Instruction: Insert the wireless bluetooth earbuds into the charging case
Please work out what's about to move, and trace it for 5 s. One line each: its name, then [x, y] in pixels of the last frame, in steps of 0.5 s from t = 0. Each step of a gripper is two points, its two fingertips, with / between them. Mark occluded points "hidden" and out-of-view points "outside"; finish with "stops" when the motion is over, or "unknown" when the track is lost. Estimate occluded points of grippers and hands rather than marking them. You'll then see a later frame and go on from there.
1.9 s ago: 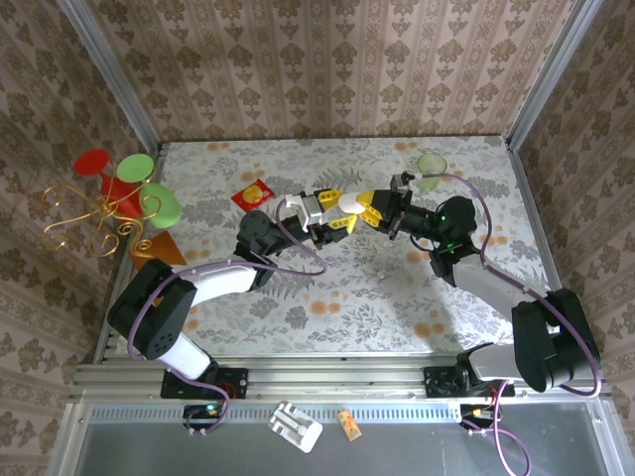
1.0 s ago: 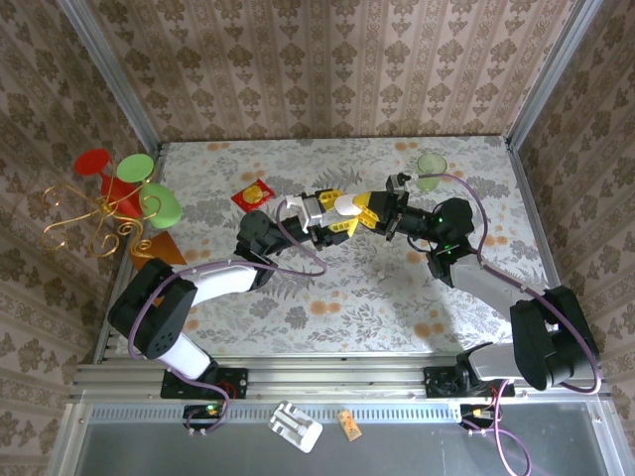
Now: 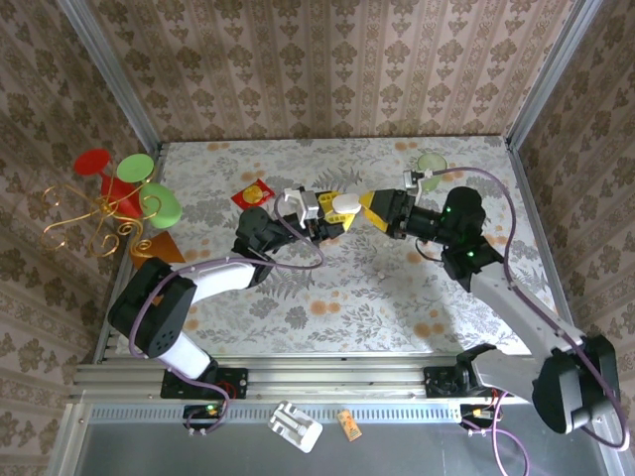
white oval charging case: [346, 204] [345, 208] [344, 212] [344, 215] [343, 217] [342, 218] [339, 215] [328, 207] [325, 211] [325, 215] [325, 218]
robot's left gripper: [347, 201]/[352, 213] [347, 214]/[349, 226] [347, 215]/[349, 226] [346, 216]/[347, 227] [346, 221]/[347, 232] [346, 221]/[347, 232] [342, 216]/[344, 228] [329, 209]/[333, 220] [326, 212]/[330, 223] [327, 216]/[331, 227] [327, 220]/[330, 230]
robot's right gripper: [361, 200]/[364, 212] [351, 224]/[365, 211] [346, 222]/[361, 209] [346, 213]/[361, 200] [346, 200]/[363, 189] [347, 199]/[361, 191] [350, 199]/[367, 189] [375, 212]/[401, 210] [377, 234]/[397, 236] [370, 219]/[388, 219] [374, 227]/[392, 229]

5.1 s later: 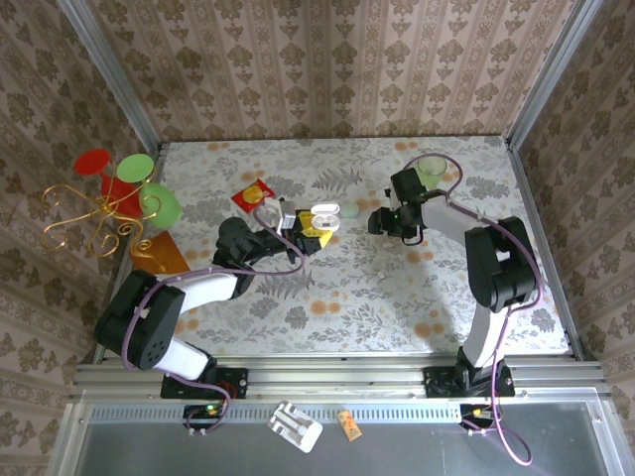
white earbud: [378, 246] hidden hidden hidden hidden hidden hidden hidden [380, 241] [354, 233] [330, 227]
robot's right gripper: [373, 229]/[391, 231] [372, 242]/[388, 245] [374, 253]/[389, 256] [372, 255]/[386, 255] [377, 262]/[389, 257] [376, 266]/[384, 261] [381, 264]/[386, 260] [386, 250]/[392, 249] [382, 244]/[387, 246] [355, 227]/[359, 228] [330, 219]/[333, 218]

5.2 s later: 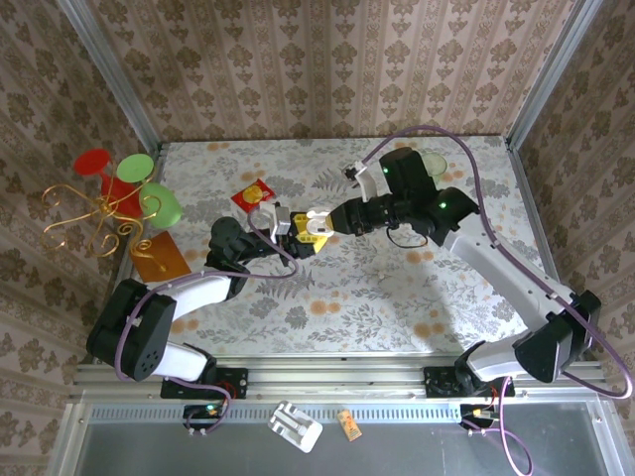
robot's right gripper: [328, 222]/[331, 221] [329, 226]/[333, 225] [327, 225]/[333, 224] [325, 222]/[337, 220] [326, 225]/[341, 222] [371, 226]/[392, 228] [386, 263]/[402, 266] [370, 260]/[385, 262] [372, 273]/[383, 274] stops

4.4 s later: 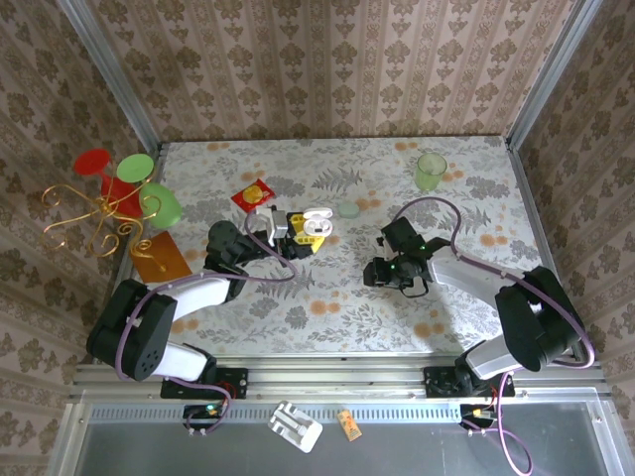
robot's right gripper: [368, 280]/[380, 282] [369, 273]/[381, 274] [368, 279]/[377, 279] [370, 279]/[374, 280] [369, 283]/[377, 284] [370, 285]/[374, 286] [371, 267]/[374, 267] [348, 226]/[352, 226] [323, 220]/[327, 219] [316, 223]/[320, 222] [313, 223]/[317, 222]

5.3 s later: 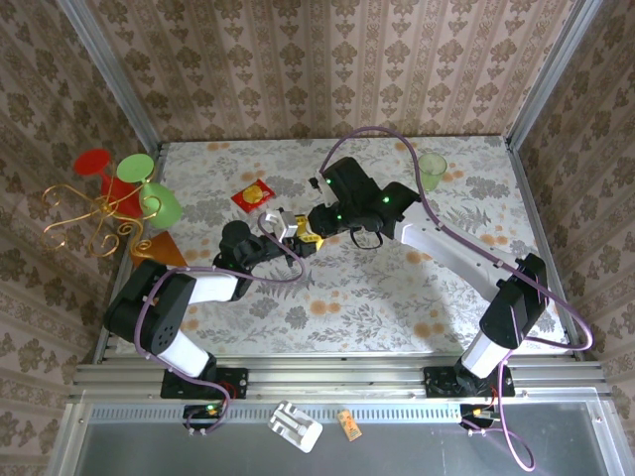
white oval charging case: [317, 223] hidden hidden [318, 224] [317, 224] [315, 218] [313, 212] [318, 211] [344, 223] [361, 235] [363, 240]
robot's left gripper: [319, 223]/[324, 234] [318, 222]/[323, 233] [318, 222]/[323, 233] [319, 224]/[324, 235] [317, 221]/[322, 232] [313, 216]/[319, 226] [312, 209]/[318, 219] [310, 204]/[319, 218] [306, 214]/[326, 243] [308, 232]/[325, 263] [296, 227]/[316, 256]
robot's right gripper: [313, 223]/[317, 221] [310, 224]/[315, 222] [311, 227]/[324, 222] [324, 199]/[351, 197] [318, 213]/[346, 213] [323, 205]/[336, 219] [310, 206]/[314, 218] [311, 207]/[313, 213] [347, 212]/[351, 216] [359, 235]/[364, 239] [362, 220]/[388, 234]

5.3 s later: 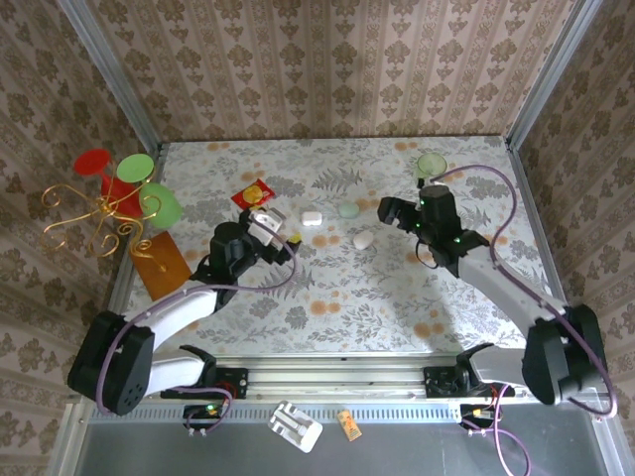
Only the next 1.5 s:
robot's left gripper: [267, 211]/[296, 233] [211, 225]/[246, 235] [199, 228]/[234, 232] [198, 230]/[232, 233]
robot's right gripper: [386, 204]/[419, 212] [423, 216]/[461, 219] [431, 221]/[466, 224] [430, 217]/[464, 219]

